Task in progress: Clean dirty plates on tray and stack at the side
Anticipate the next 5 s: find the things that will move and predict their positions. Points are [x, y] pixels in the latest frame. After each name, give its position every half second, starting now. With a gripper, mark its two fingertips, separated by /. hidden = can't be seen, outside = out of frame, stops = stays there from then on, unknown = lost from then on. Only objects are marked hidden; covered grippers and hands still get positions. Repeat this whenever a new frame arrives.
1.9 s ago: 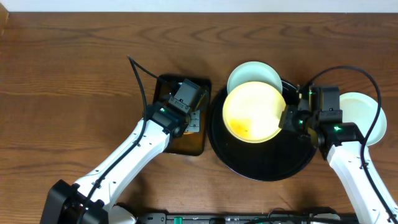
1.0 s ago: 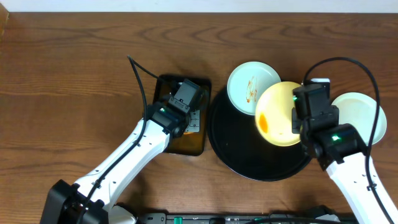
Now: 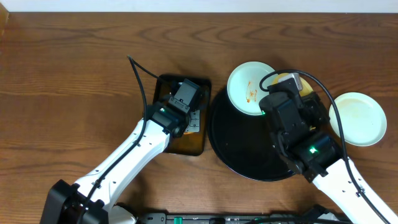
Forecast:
yellow plate: [292, 101] [303, 103] [333, 109] [357, 117] [359, 119] [359, 119] [359, 119] [359, 119] [359, 119] [363, 119] [363, 119]
pale green plate: [254, 88] [254, 88] [254, 88] [254, 88] [254, 88] [254, 88] [254, 88] [254, 94] [251, 111] [244, 121] [242, 121]
orange and green sponge: [188, 121] [188, 121] [188, 121] [188, 121] [188, 121] [188, 121] [188, 121] [189, 119] [193, 114] [229, 104] [246, 123]
robot's left gripper: [183, 117]/[184, 117] [183, 117]/[184, 117] [183, 117]/[184, 117] [183, 117]/[184, 118] [183, 117]/[184, 118] [183, 117]/[184, 117] [183, 117]/[184, 117] [183, 117]/[184, 117] [187, 111]/[189, 112] [228, 102]/[229, 102] [247, 128]/[248, 128]
robot's right gripper: [314, 95]/[314, 95] [326, 101]/[326, 101] [368, 124]/[368, 124] [382, 126]/[390, 139] [320, 100]/[331, 107] [289, 74]/[310, 72] [279, 86]/[292, 87] [276, 94]/[281, 95] [276, 112]/[276, 112] [268, 122]/[268, 122] [268, 123]/[268, 123]

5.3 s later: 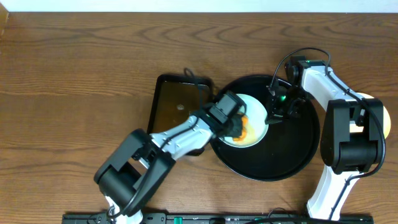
pale green plate: [241, 121] [241, 121] [241, 121] [240, 126] [241, 124] [241, 121] [240, 119] [240, 117] [246, 114] [251, 110] [250, 110]
orange and green sponge: [239, 127] [244, 122] [247, 118] [228, 127] [217, 124] [202, 118] [182, 117] [178, 117] stops
robot's left gripper: [233, 125]/[234, 125] [236, 117]/[237, 117] [245, 116]/[246, 116] [220, 120]/[221, 121] [218, 134]/[219, 134] [195, 114]/[196, 114] [181, 115]/[182, 115] [162, 114]/[179, 115] [155, 114]/[175, 115] stops
robot's right gripper: [268, 123]/[268, 123] [268, 123]/[268, 123] [267, 123]/[267, 123] [266, 124]/[266, 124] [267, 125]/[267, 125] [267, 122]/[267, 122] [264, 120]/[264, 120] [267, 120]/[267, 120] [285, 102]/[285, 102] [284, 91]/[295, 91] [273, 100]/[279, 99]

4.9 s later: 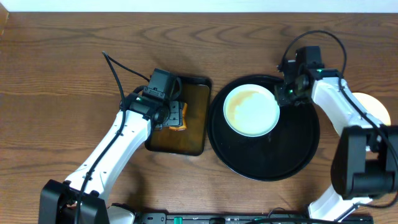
pale green plate: [251, 110] [245, 111] [244, 112] [247, 112] [249, 113] [249, 113] [247, 114] [243, 111] [252, 105] [280, 102] [308, 104]
robot's right gripper: [276, 98]/[283, 97] [269, 103]/[269, 103] [269, 108]/[269, 108] [291, 92]/[291, 92] [284, 98]/[294, 96] [273, 119]/[282, 120] [271, 120]/[271, 120] [266, 115]/[266, 115] [276, 104]/[276, 104] [313, 99]/[313, 99] [341, 101]/[341, 101]

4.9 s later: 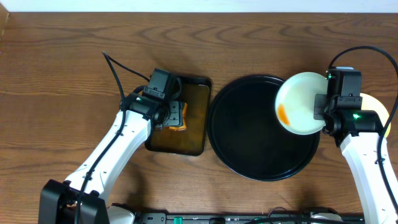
pale green plate: [303, 103] [312, 102] [313, 98] [313, 96] [339, 101] [353, 113] [352, 113] [357, 116] [362, 118] stops
robot's left gripper: [155, 114]/[175, 114] [155, 113]/[175, 114] [155, 113]/[175, 114] [155, 113]/[175, 114] [155, 114]/[175, 115] [154, 114]/[175, 115] [154, 114]/[175, 115] [155, 112]/[176, 113] [145, 134]/[170, 135] [141, 137]/[167, 138] [134, 140]/[161, 142]
robot's right gripper: [336, 101]/[336, 101] [343, 95]/[343, 95] [334, 90]/[334, 90] [332, 88]/[332, 88] [380, 105]/[380, 105] [390, 126]/[390, 126] [366, 110]/[379, 118] [301, 100]/[313, 101] [277, 133]/[306, 135] [289, 134]/[321, 135] [297, 135]/[333, 136]

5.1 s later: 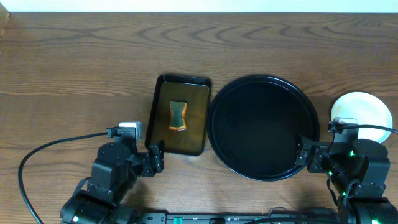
robot's left gripper: [134, 141]/[161, 142] [134, 141]/[161, 142] [134, 141]/[161, 142] [134, 141]/[161, 142] [134, 141]/[161, 142] [134, 141]/[161, 142] [123, 139]/[150, 137] [109, 125]/[134, 121] [110, 129]/[137, 126] stops
robot's right gripper: [297, 135]/[332, 137] [298, 142]/[334, 143] [303, 134]/[342, 132] [291, 124]/[327, 120] [287, 128]/[320, 126] stops

